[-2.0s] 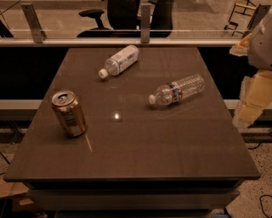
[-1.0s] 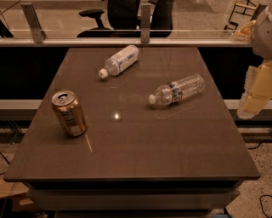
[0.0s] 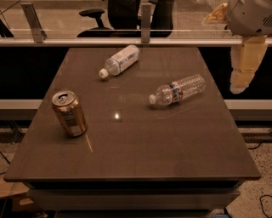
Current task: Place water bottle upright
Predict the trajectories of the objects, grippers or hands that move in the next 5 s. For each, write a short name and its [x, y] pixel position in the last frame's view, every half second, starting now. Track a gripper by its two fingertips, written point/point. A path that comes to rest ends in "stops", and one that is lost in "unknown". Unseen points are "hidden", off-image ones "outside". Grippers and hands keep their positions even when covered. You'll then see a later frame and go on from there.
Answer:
clear ribbed water bottle with red-edged label: [178, 90] [178, 90] [178, 90] [178, 90] [178, 90] [178, 90] [178, 90] [178, 90] [178, 92] [180, 88] [182, 84]
robot gripper with yellow fingers: [236, 91]/[204, 23] [227, 93]/[196, 31] [217, 96]/[188, 39] [207, 99]/[181, 47] [197, 103]/[174, 53] [190, 106]/[170, 58] [187, 111]/[169, 63] [185, 113]/[168, 71] [181, 111]/[169, 81] [181, 104]/[171, 77] [181, 97]/[174, 74]

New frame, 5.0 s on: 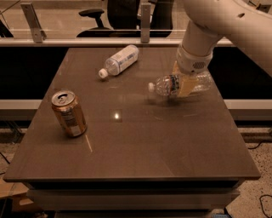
clear ribbed water bottle with red-edged label: [182, 84] [183, 74] [184, 66] [181, 63] [180, 60] [176, 61] [172, 62] [171, 62] [171, 61] [170, 61] [168, 61]
robot gripper with yellow fingers: [181, 97]/[174, 74] [183, 86]/[175, 62] [183, 79]/[176, 55] [179, 75]/[175, 52] [176, 72]/[174, 49] [171, 73]/[171, 50] [167, 74]/[169, 50] [166, 74]/[169, 51] [166, 75]/[170, 51] [165, 75]/[169, 51] [162, 74]/[168, 51]

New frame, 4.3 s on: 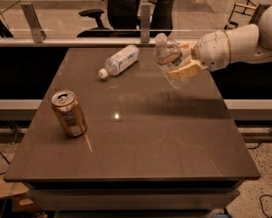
clear ribbed water bottle with red-edged label: [171, 61] [169, 61] [166, 60] [166, 60] [173, 63] [174, 70] [173, 72] [169, 70] [168, 69] [169, 70] [170, 71]
robot gripper with yellow fingers: [166, 75]/[170, 52] [163, 74]/[168, 51] [160, 73]/[167, 51] [159, 73]/[167, 51] [166, 75]/[174, 54] [167, 79]/[175, 60] [165, 81]/[174, 63] [161, 78]/[170, 60] [160, 78]/[170, 60] [161, 78]/[171, 61] [162, 79]/[172, 62]

